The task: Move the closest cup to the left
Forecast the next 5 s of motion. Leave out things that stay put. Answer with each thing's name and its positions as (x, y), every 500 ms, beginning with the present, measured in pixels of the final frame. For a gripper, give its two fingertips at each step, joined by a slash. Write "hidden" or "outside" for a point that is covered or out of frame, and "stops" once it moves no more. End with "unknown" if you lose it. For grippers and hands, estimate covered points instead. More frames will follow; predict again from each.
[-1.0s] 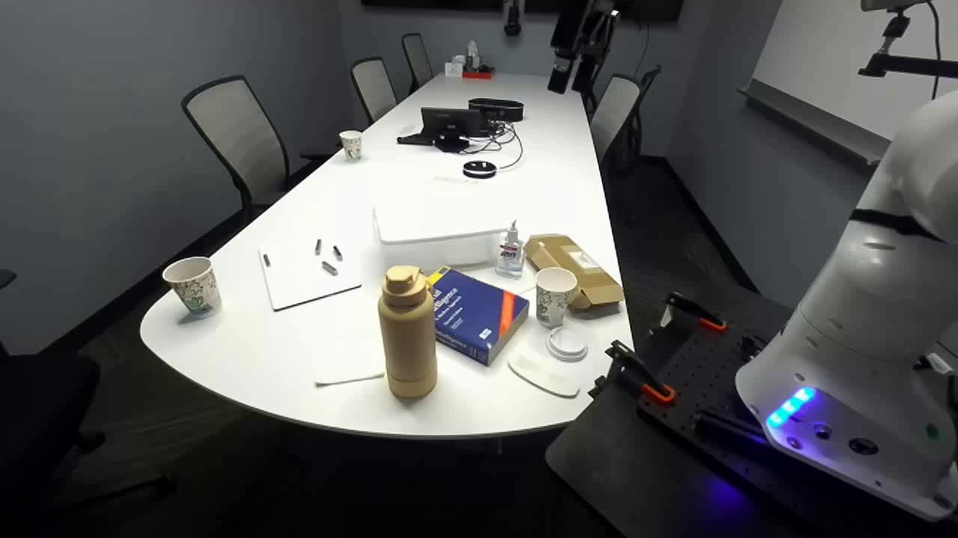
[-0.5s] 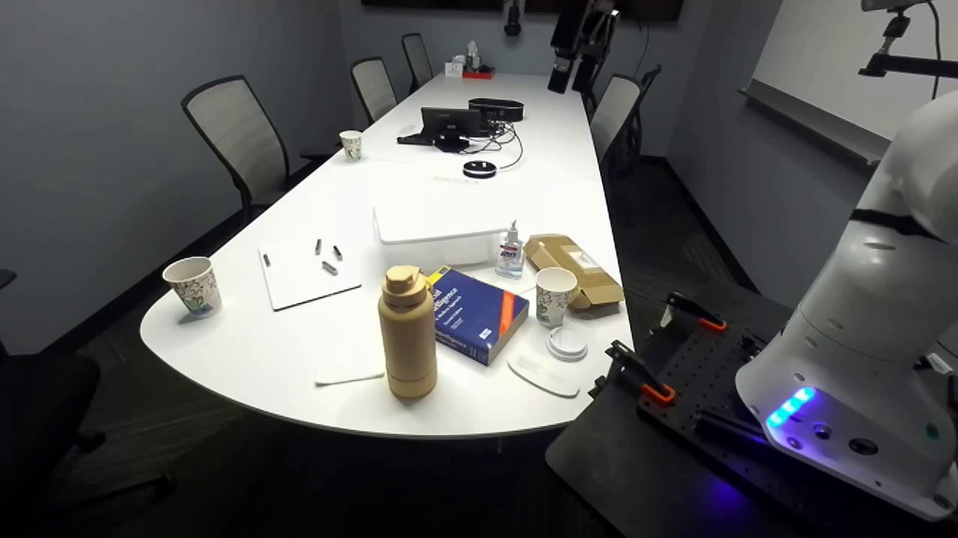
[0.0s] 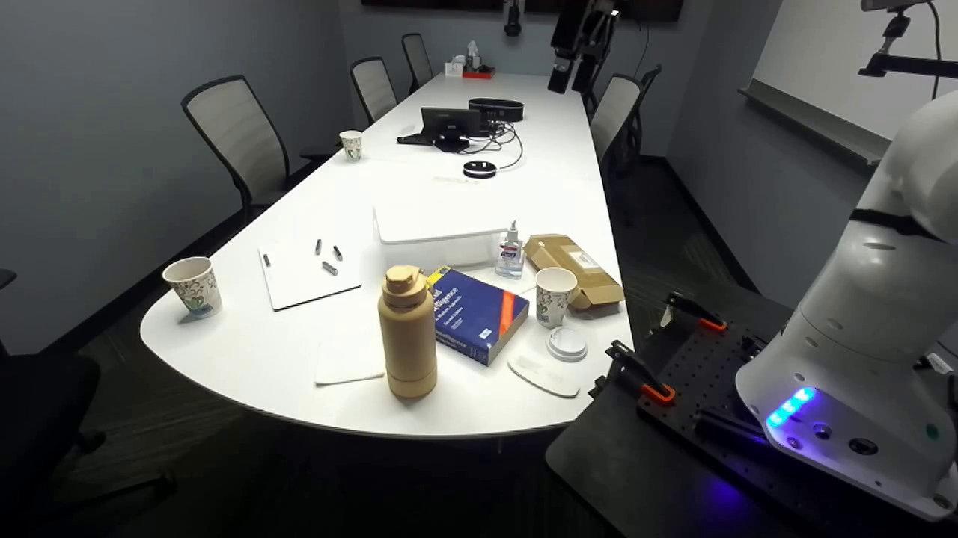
patterned paper cup: (554, 297) (554, 297) (554, 297) (554, 297) (554, 297) (554, 297) (554, 297) (554, 297) (550, 265) (558, 246) (550, 281)
gripper: (575, 90)/(555, 91) (568, 125)/(541, 130) (567, 193)/(537, 205) (575, 247)/(546, 261) (568, 281)/(540, 296) (550, 290)/(522, 305) (544, 295)/(529, 303) (542, 295)/(542, 296) (536, 262)/(536, 262) (545, 244)/(544, 244) (534, 282)/(533, 283)

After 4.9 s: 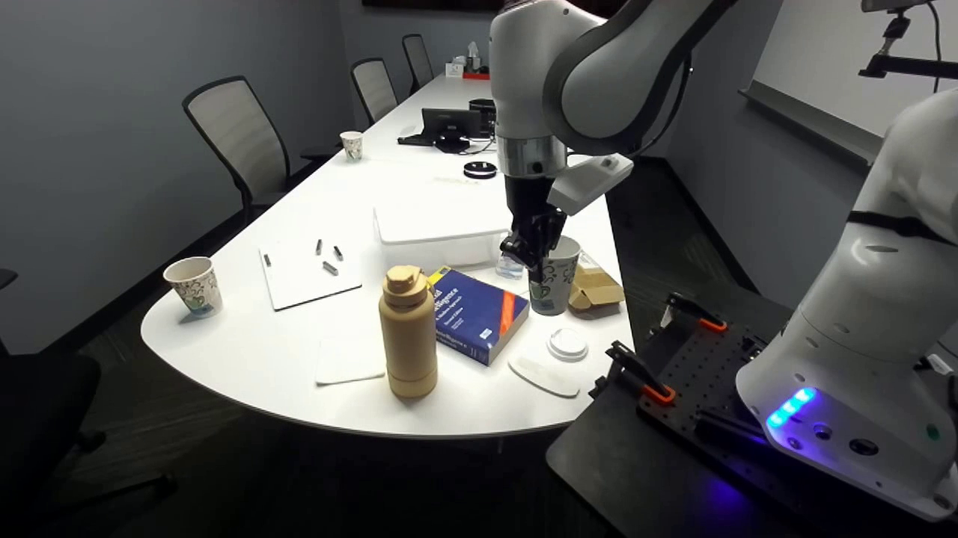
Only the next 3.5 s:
patterned paper cup: (552, 276) (535, 310) (527, 347) (516, 358) (505, 365) stops
gripper: (536, 277)/(536, 278) (520, 314)/(519, 315) (517, 353)/(517, 354) (508, 365)/(507, 366) (498, 369)/(496, 373) (497, 345)/(486, 371) (486, 303)/(466, 336) (527, 209)/(497, 230)

